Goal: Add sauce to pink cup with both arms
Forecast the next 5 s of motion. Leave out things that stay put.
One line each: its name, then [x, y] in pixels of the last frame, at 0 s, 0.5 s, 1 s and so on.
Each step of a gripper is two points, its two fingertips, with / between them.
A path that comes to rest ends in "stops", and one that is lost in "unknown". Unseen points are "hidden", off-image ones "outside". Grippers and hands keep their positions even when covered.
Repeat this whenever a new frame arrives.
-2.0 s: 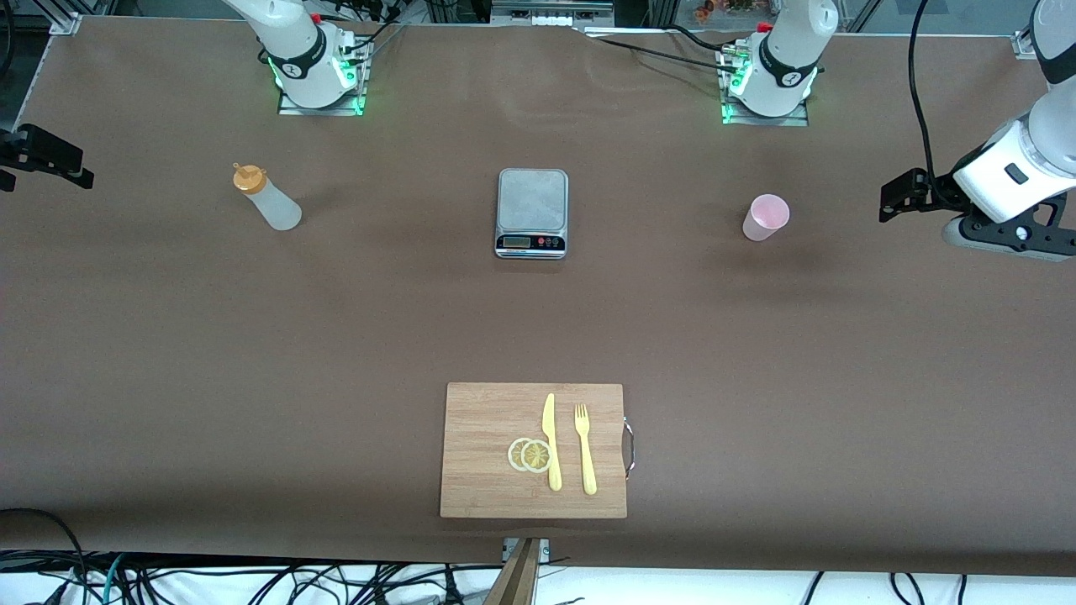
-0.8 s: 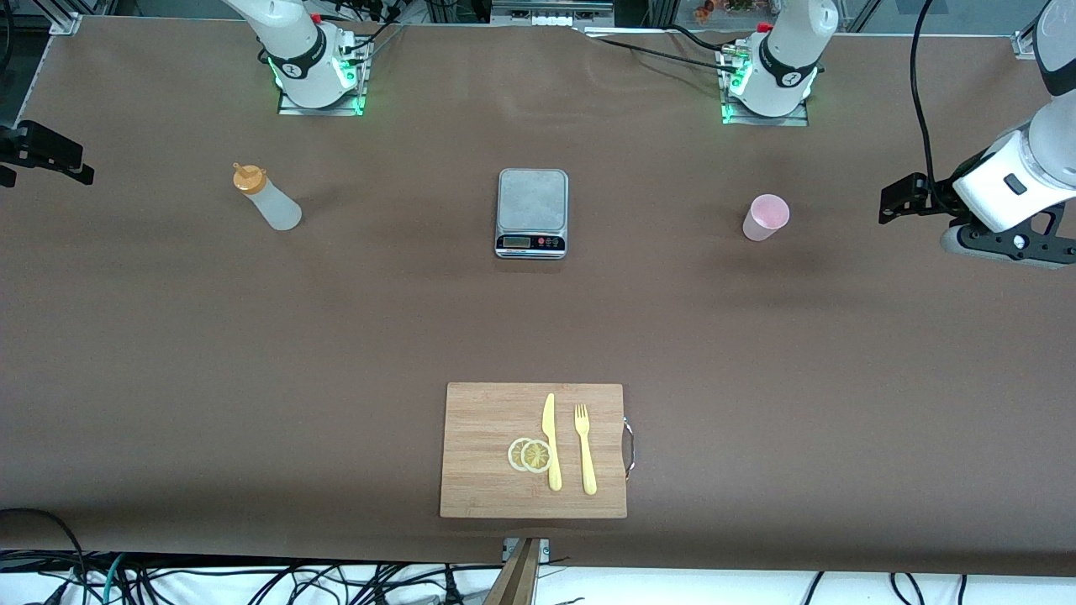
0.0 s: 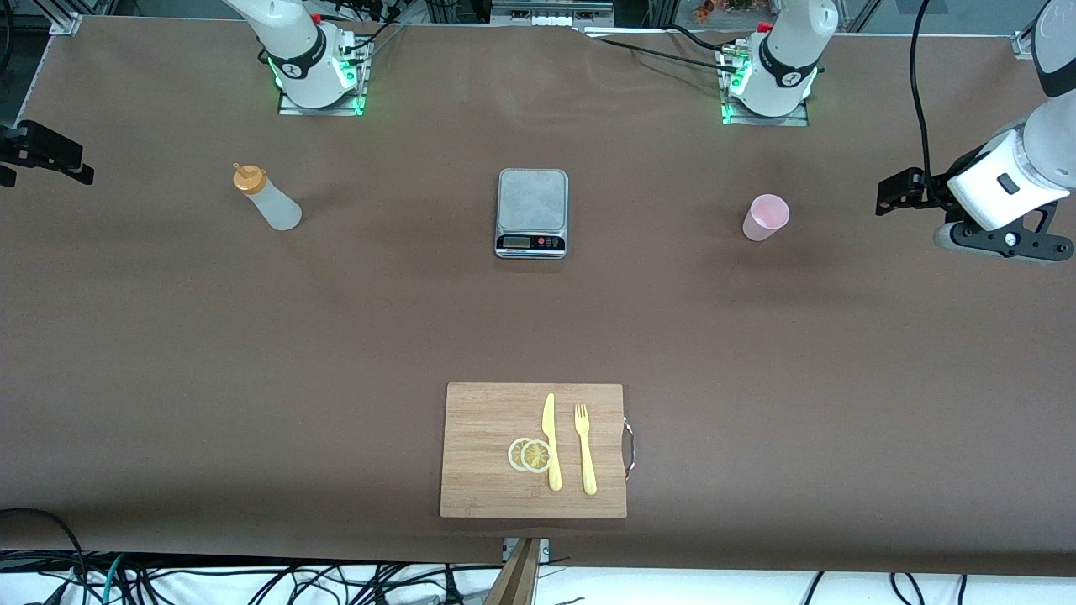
pink cup: [765, 217] [765, 217] [765, 217] [765, 217] [765, 217] [745, 215] [700, 210] [654, 205] hidden hidden hidden
robot's left gripper: [880, 209]/[944, 219] [875, 197]/[937, 208] [848, 187]/[903, 197] [797, 206]/[843, 215] [775, 213]/[815, 221] [781, 217]/[791, 219] [774, 221]/[776, 221] [677, 206]/[680, 206] [556, 183]/[559, 183] [544, 193]/[546, 193] [532, 185]/[561, 187]

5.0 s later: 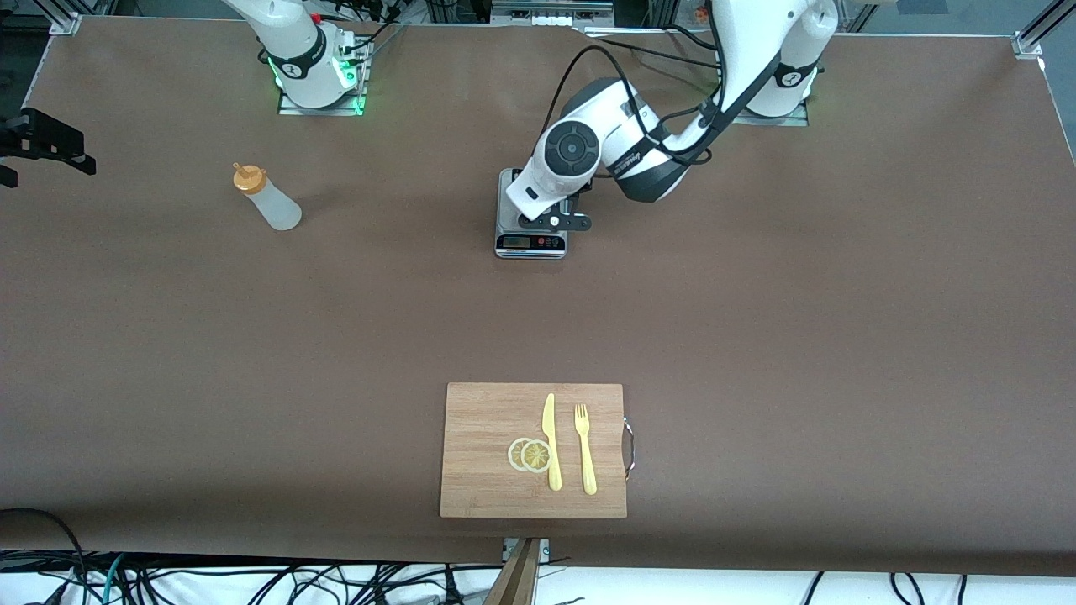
robot's left gripper: [532, 185]/[561, 187] [575, 172]/[629, 170] [707, 217]/[768, 212] [862, 231]/[927, 234] [861, 216]/[929, 219] [856, 214]/[922, 217] [854, 208]/[919, 211] stops
robot's right gripper: [18, 179]/[91, 168] [43, 176]/[108, 147] [75, 180]/[124, 133] [93, 191]/[114, 136] [135, 194]/[139, 142] [176, 206]/[172, 160] [215, 224]/[212, 181] [245, 236]/[242, 194] [263, 233]/[259, 193] [273, 230]/[268, 192] [281, 224]/[278, 204]

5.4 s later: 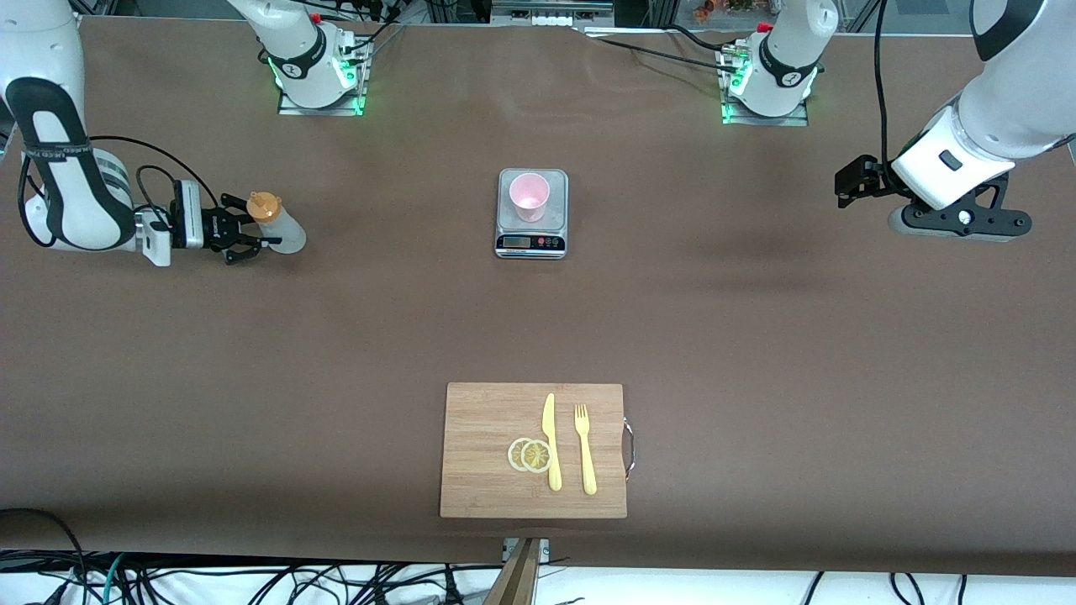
sauce bottle with orange cap: [277, 223] [282, 234] [306, 225] [358, 219] [407, 208] [435, 186] [440, 187] [448, 191] [453, 194] stops
robot's right gripper: [280, 239]/[278, 222] [280, 250]/[279, 230] [297, 239]/[298, 218] [341, 238]/[344, 217] [380, 222]/[382, 202] [412, 196]/[414, 177] [417, 196]/[419, 177] [421, 200]/[424, 182] [428, 206]/[430, 187] stops

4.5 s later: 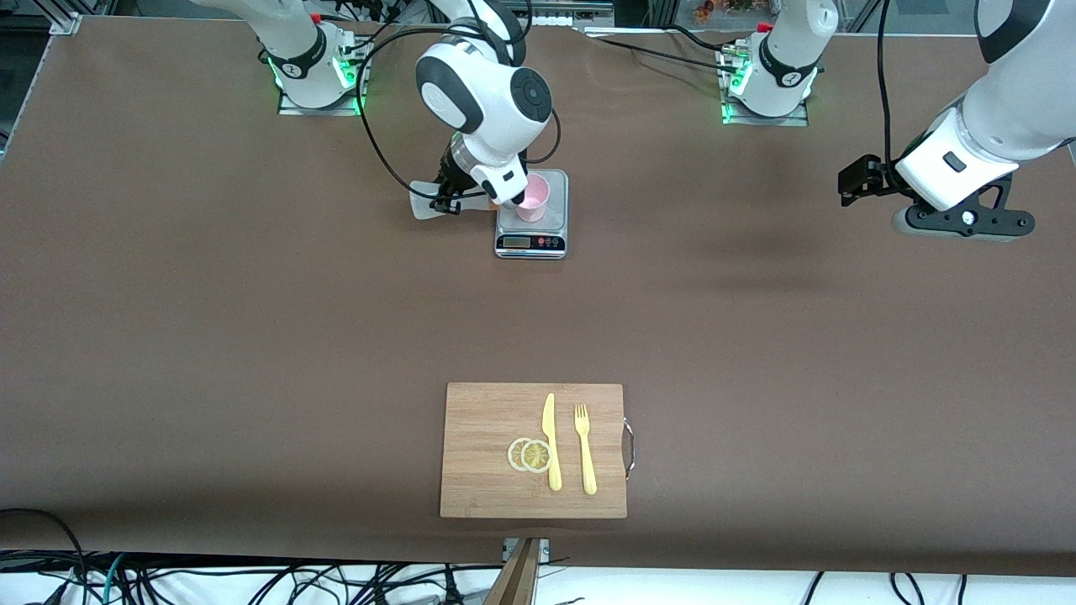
sauce bottle with orange cap: [457, 198] [456, 200] [455, 201] [457, 200] [463, 197] [462, 193] [446, 186] [413, 204] [329, 229] [287, 254] [290, 263]
robot's right gripper: [434, 208]/[436, 189] [433, 209]/[435, 190] [428, 209]/[429, 190] [430, 209]/[431, 191] [436, 206]/[437, 190] [440, 198]/[442, 181] [421, 192]/[426, 174] [379, 207]/[385, 187] [310, 241]/[313, 220] [278, 268]/[275, 248] [296, 278]/[292, 261]

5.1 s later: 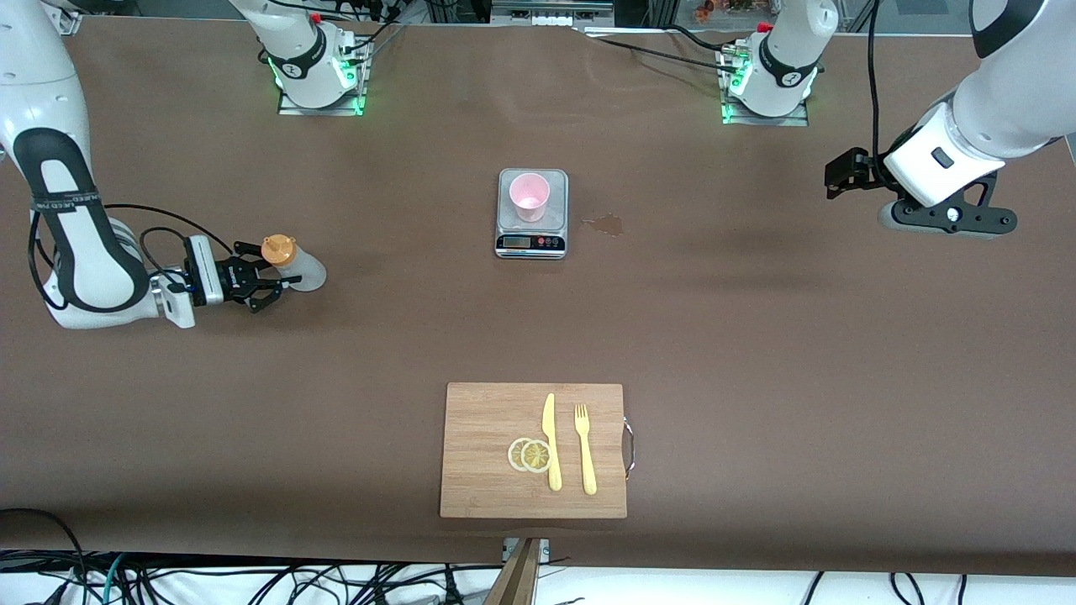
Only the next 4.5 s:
robot's right gripper: [300, 277]/[295, 261] [300, 284]/[292, 254] [252, 296]/[243, 255] [135, 274]/[136, 221] [85, 235]/[130, 184] [84, 209]/[150, 182] [96, 186]/[164, 174] [87, 184]/[156, 174] [83, 184]/[154, 175] unknown

